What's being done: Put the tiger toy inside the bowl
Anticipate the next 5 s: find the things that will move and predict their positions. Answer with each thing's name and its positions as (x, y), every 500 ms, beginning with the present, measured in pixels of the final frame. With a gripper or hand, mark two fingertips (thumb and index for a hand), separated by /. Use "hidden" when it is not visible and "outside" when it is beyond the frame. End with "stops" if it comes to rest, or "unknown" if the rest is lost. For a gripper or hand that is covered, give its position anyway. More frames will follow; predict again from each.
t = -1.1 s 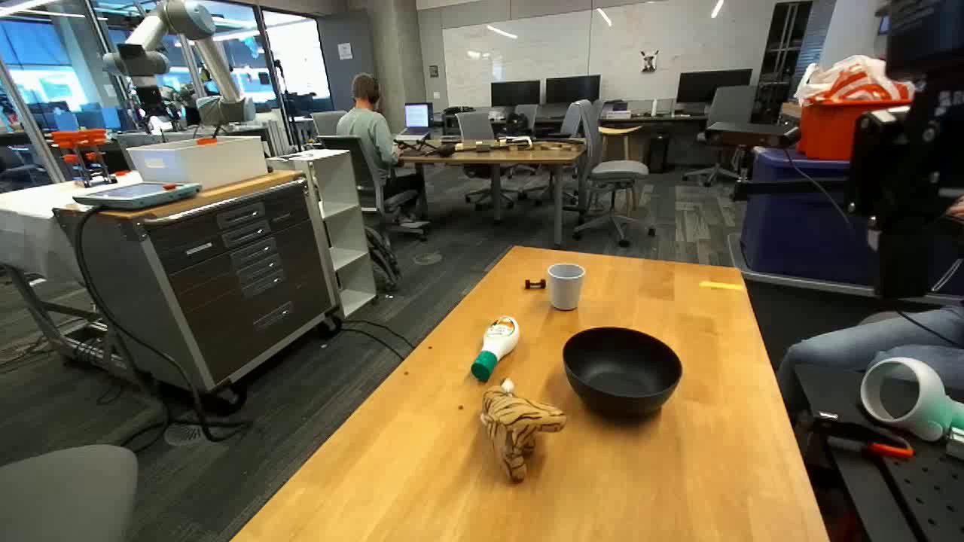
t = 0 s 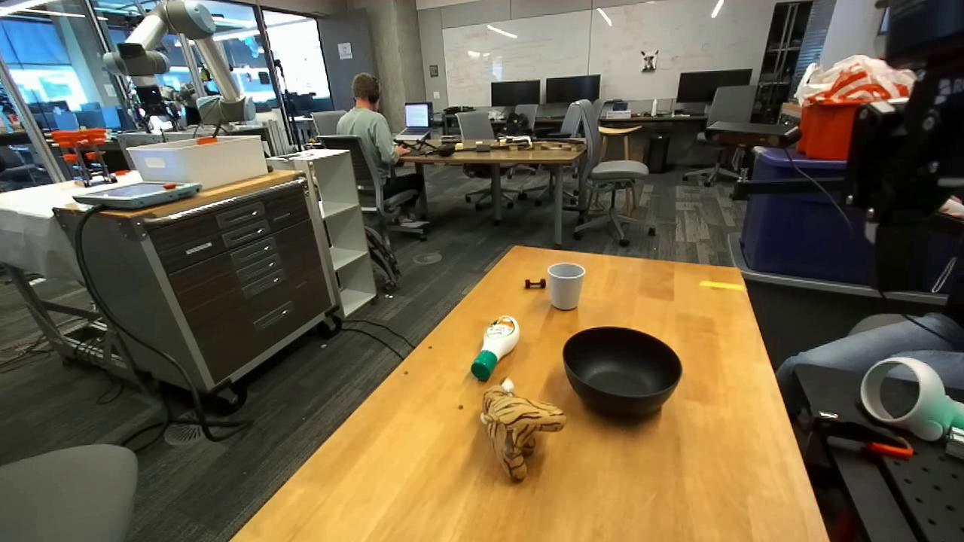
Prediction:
human hand on the left: outside outside outside outside (831, 169)/(803, 166) (814, 192)/(784, 188) (801, 214)/(772, 209) (797, 235)/(772, 233) (795, 251)/(772, 253) (788, 250)/(766, 254) (786, 242)/(763, 246)
gripper: (893, 287)/outside (893, 287)/outside (895, 294)/outside (781, 278)/(879, 333) (646, 279)/(658, 322) (556, 301)/(530, 339) (538, 331)/(507, 373) (542, 350)/(512, 392) (549, 383)/(521, 428) (543, 395)/(515, 437) (530, 418)/(517, 436)

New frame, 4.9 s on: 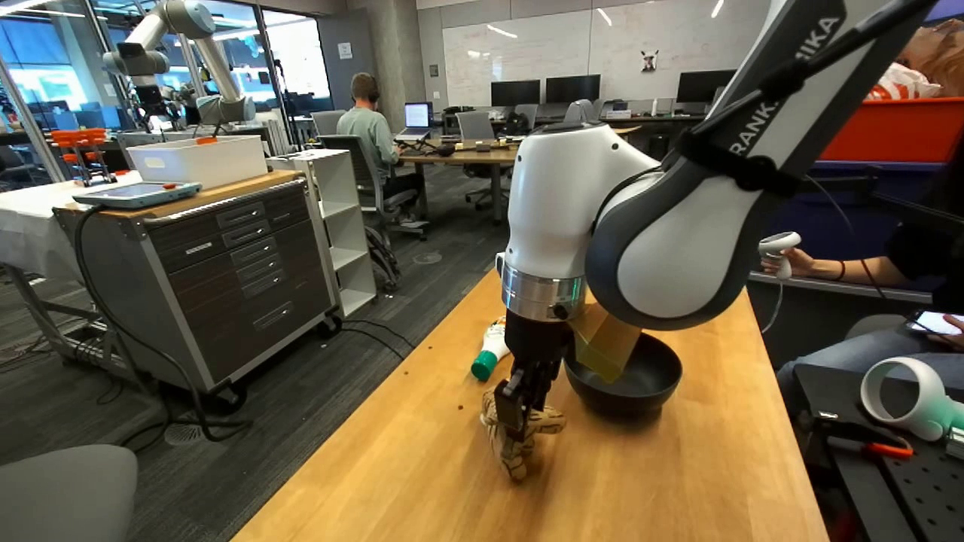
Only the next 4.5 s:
striped tiger plush toy: (518, 428) (507, 429) (479, 375) (519, 306) (585, 315) (637, 331) (645, 354) (631, 369) stops
human hand on the left: (782, 250)/(761, 256) (799, 219)/(773, 218) (851, 161)/(825, 163) (870, 175)/(842, 179) (863, 211)/(837, 218) (855, 236)/(829, 244) (851, 230)/(824, 232) (869, 194)/(841, 197) (888, 169)/(856, 169) (896, 163)/(863, 166)
gripper: (533, 414)/(516, 438) (517, 423)/(512, 429) (490, 364)/(486, 368) (537, 265)/(534, 268) (608, 276)/(605, 279) (650, 323)/(648, 326) (655, 328)/(645, 341) (649, 306)/(623, 333) (629, 285)/(604, 312) (677, 270)/(671, 298)

